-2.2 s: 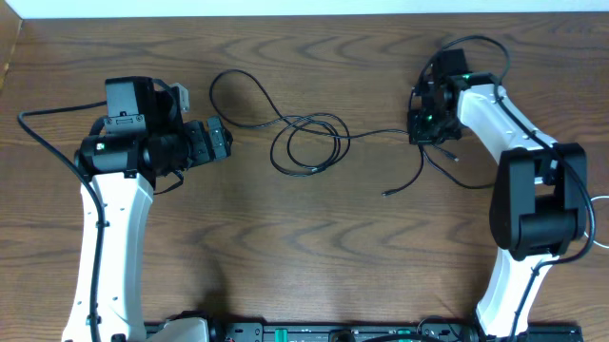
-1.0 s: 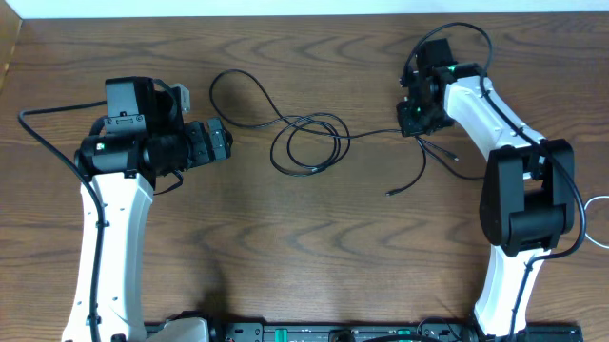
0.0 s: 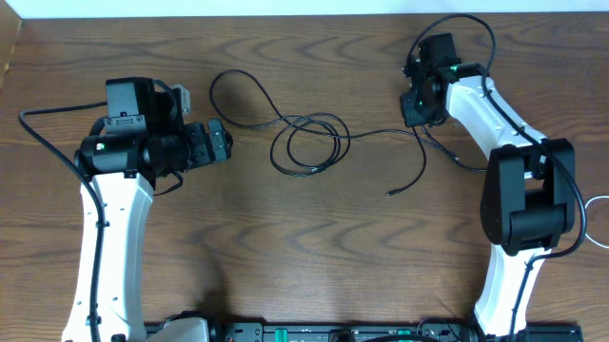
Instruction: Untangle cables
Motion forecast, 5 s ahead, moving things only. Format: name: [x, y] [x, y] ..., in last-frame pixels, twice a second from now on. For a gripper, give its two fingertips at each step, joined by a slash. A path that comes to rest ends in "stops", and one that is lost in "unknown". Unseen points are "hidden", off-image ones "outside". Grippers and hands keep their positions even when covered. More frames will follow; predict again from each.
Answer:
short black cable: [440, 157] [438, 156] [436, 156] [415, 141] [386, 94] [410, 95] [469, 114] [495, 122] [495, 118] [519, 136] [519, 136]
robot's right gripper: [416, 114]/[416, 114] [403, 123]/[417, 120] [407, 124]/[410, 123] [374, 118]/[374, 118] [387, 80]/[387, 80] [524, 67]/[524, 67] outside outside outside [589, 77]/outside [462, 68]/[507, 86]

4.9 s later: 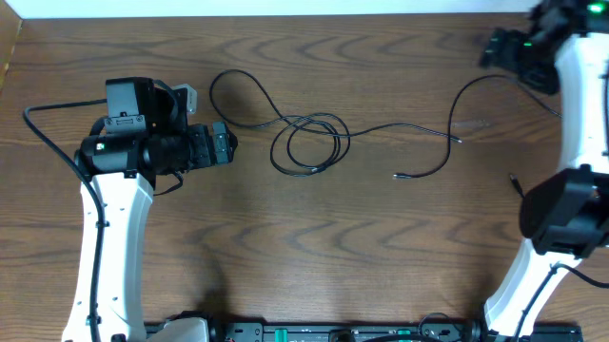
short black cable: [519, 136] [519, 136] [519, 136] [519, 136] [519, 135] [523, 137] [556, 157] [594, 193] [592, 198] [585, 191] [585, 191]
white cable: hidden [596, 222] [596, 222] [596, 222] [596, 222] [596, 222] hidden [595, 238] [595, 239] [595, 239] hidden
robot's right gripper: [480, 63]/[526, 83] [442, 94]/[478, 106] [441, 137]/[468, 143] [447, 138]/[454, 140] [446, 143]/[446, 143] [450, 139]/[450, 139] [579, 110]/[579, 110] outside outside outside [487, 63]/[530, 74]

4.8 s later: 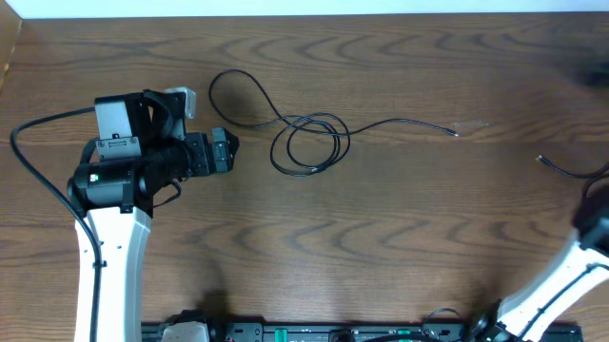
long black cable: [310, 130] [310, 130] [310, 130] [310, 130] [310, 130] [310, 130] [304, 136] [301, 137] [346, 83] [427, 56] [541, 74]
robot's left gripper: [189, 143]/[236, 141] [172, 135]/[220, 126] [151, 139]/[197, 124] [154, 136]/[200, 124] [154, 136]/[200, 124] [155, 136]/[200, 124] stops
robot's right gripper: [572, 74]/outside [377, 71]/[419, 62] [331, 108]/[367, 90] [323, 125]/[355, 107] [320, 130]/[351, 110] [324, 136]/[351, 114] [326, 137]/[326, 137] [326, 136]/[326, 136] [371, 68]/[371, 68] [473, 29]/[473, 29] outside

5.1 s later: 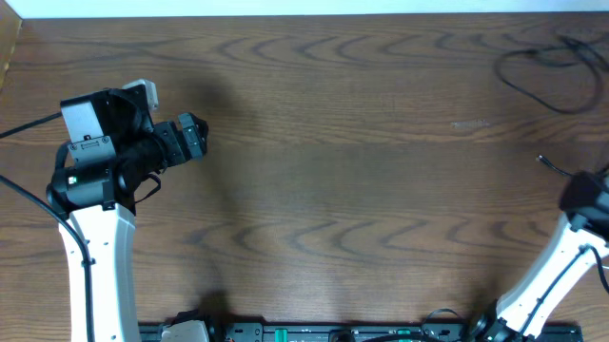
long black cable: [566, 81] [582, 99] [587, 110] [584, 120] [583, 124] stops
robot's left gripper: [161, 137]/[206, 126] [174, 134]/[216, 125] [175, 138]/[217, 129] [173, 143]/[218, 136] [171, 138]/[218, 137] [169, 134]/[216, 134] [167, 133]/[215, 133] [165, 133]/[214, 134] [162, 136]/[213, 138] [162, 149]/[215, 154] [182, 201]/[233, 209]
robot's right gripper: outside outside outside outside outside outside [607, 19]/outside outside [550, 113]/outside [490, 182]/[546, 199] [491, 201]/[548, 216]

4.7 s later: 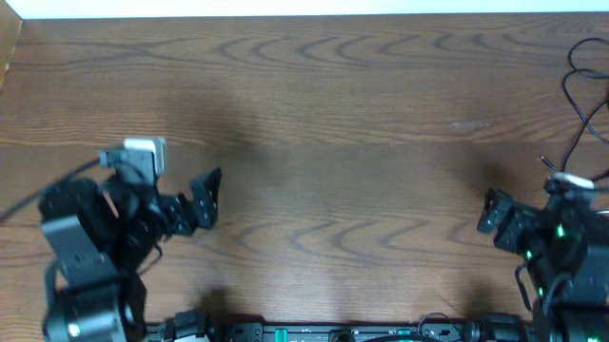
robot's left gripper: [166, 165]/[220, 172] [188, 217]/[238, 225] [192, 224]/[241, 232] [201, 233]/[246, 240] [198, 234]/[244, 240] [197, 234]/[243, 240] [197, 235]/[243, 240] [196, 235]/[243, 240] [204, 225]/[251, 241] [206, 210]/[252, 225] [190, 191]/[240, 201]
robot's right gripper: [491, 190]/[547, 207] [482, 210]/[536, 225] [490, 224]/[545, 239] [469, 230]/[518, 245] [472, 227]/[521, 243] [475, 233]/[524, 250] [473, 238]/[522, 256] stops

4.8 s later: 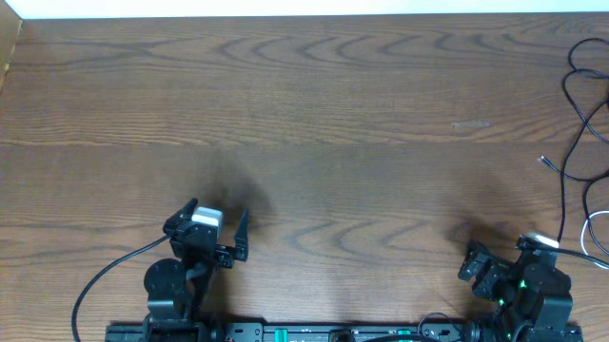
robot's left gripper: [197, 200]/[246, 212] [186, 190]/[236, 198] [182, 189]/[233, 198] [179, 192]/[230, 195] stops
robot's right gripper: [472, 243]/[521, 260] [473, 242]/[521, 261] [472, 242]/[521, 261] [472, 242]/[521, 261] [473, 242]/[521, 261] [472, 242]/[521, 261] [467, 204]/[520, 208] [454, 193]/[509, 185] stops

